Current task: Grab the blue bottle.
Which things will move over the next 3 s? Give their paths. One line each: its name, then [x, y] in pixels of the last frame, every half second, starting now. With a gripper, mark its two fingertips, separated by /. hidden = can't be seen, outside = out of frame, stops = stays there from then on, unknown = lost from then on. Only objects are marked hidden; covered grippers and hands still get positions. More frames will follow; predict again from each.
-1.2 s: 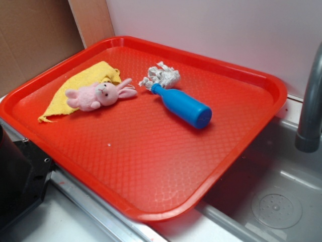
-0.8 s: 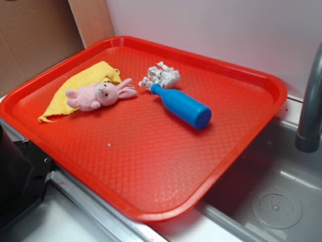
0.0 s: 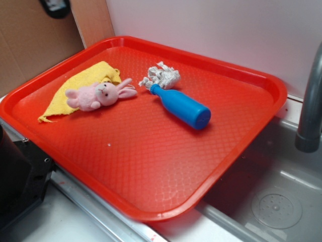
blue plastic bottle: [182, 106] [182, 106] [182, 106] [182, 106] [183, 106] [171, 95] [164, 89]
robot's right gripper: outside/[74, 13] [143, 21]/[128, 43] [170, 50]/[140, 68] [187, 75]/[156, 95] [196, 104]/[168, 122] [194, 105]/[173, 121] [157, 64]/[147, 80]

